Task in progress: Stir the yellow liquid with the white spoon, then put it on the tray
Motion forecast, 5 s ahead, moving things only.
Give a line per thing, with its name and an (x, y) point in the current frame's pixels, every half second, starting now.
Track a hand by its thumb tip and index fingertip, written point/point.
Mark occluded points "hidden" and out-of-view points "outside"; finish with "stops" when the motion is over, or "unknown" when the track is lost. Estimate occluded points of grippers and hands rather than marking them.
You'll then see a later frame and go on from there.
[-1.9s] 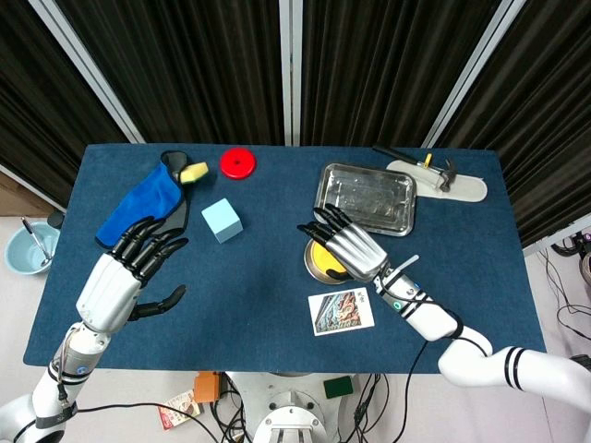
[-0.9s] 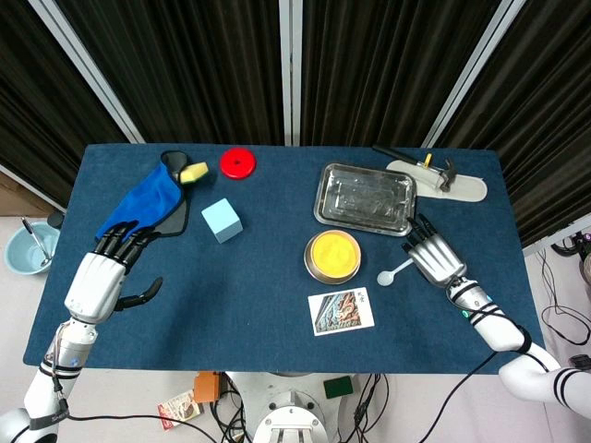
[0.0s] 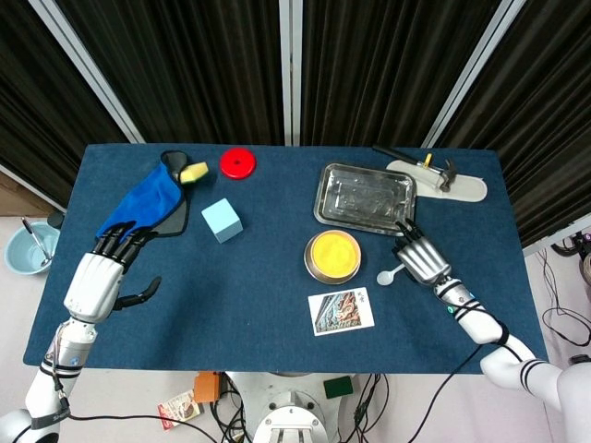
white plastic spoon: (397, 270) (397, 270) (399, 266) (395, 257) (377, 250) (352, 248) (340, 247) stops
left robot hand: (160, 278)/(158, 234) (159, 278)/(157, 234) (162, 279)/(159, 234) (159, 279)/(157, 235) (156, 282)/(153, 237) (147, 283)/(143, 238) (141, 284)/(136, 239) stops
right robot hand: (403, 263)/(392, 249) (404, 264)/(394, 250) (406, 263)/(399, 246) (403, 255)/(397, 239) (385, 249)/(375, 231) (357, 247)/(346, 230) (341, 246)/(327, 229) stops

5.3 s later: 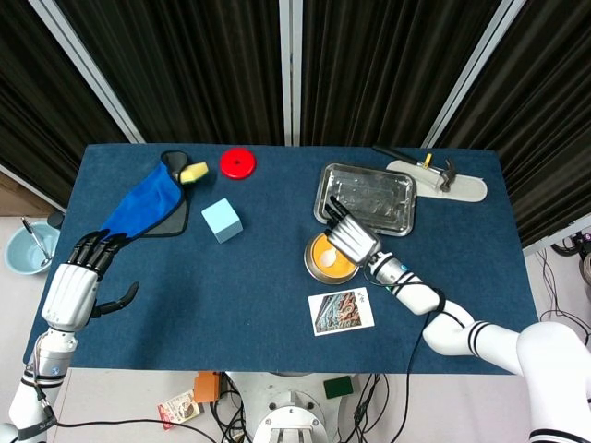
white plastic spoon: (339, 246) (338, 244) (339, 242) (344, 240) (351, 237) (353, 235) (349, 235) (345, 236) (351, 233) (347, 237) (339, 240)
right robot hand: (342, 245)/(325, 231) (342, 243)/(325, 230) (343, 241)/(327, 228) (348, 239)/(332, 228) (354, 236)/(340, 227) (356, 232)/(340, 225) (352, 231)/(337, 224) (350, 230)/(335, 223) (355, 228)/(340, 222) (352, 230)/(341, 223) (344, 234)/(334, 226)

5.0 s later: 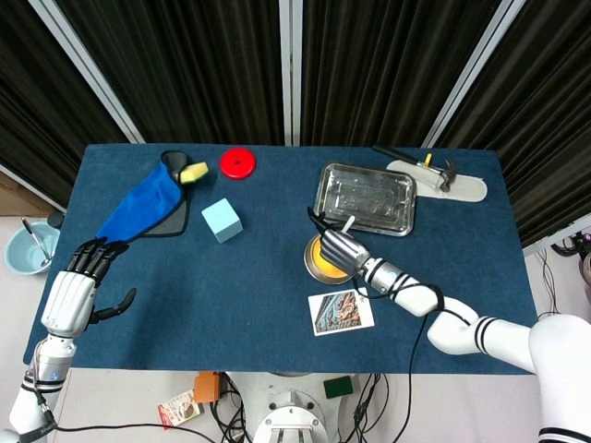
white plastic spoon: (339, 240) (343, 235) (350, 231) (345, 237) (337, 235) (337, 232) (340, 231) (340, 231) (340, 232) (345, 230) (352, 226)
right robot hand: (344, 234)/(334, 226) (348, 229)/(344, 220) (357, 226)/(352, 217) (352, 233)/(349, 223) (343, 231)/(339, 221) (344, 228)/(339, 217) (347, 226)/(343, 215) (346, 226)/(344, 216) (346, 226)/(344, 216) (352, 226)/(346, 216) (359, 224)/(349, 215)

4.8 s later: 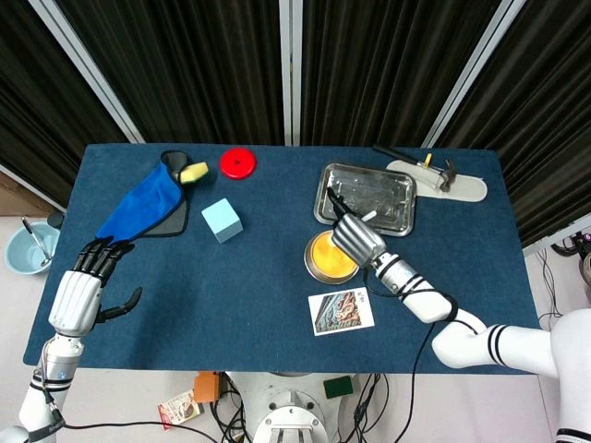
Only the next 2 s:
white plastic spoon: (351, 229) (353, 222) (362, 205) (361, 209) (361, 211)
left robot hand: (140, 288)/(134, 245) (144, 287)/(139, 244) (144, 287)/(139, 244) (137, 286)/(131, 242) (125, 285)/(117, 242)
right robot hand: (358, 225)/(349, 217) (361, 223)/(348, 211) (370, 206)/(359, 191) (366, 205)/(356, 189) (388, 209)/(381, 189)

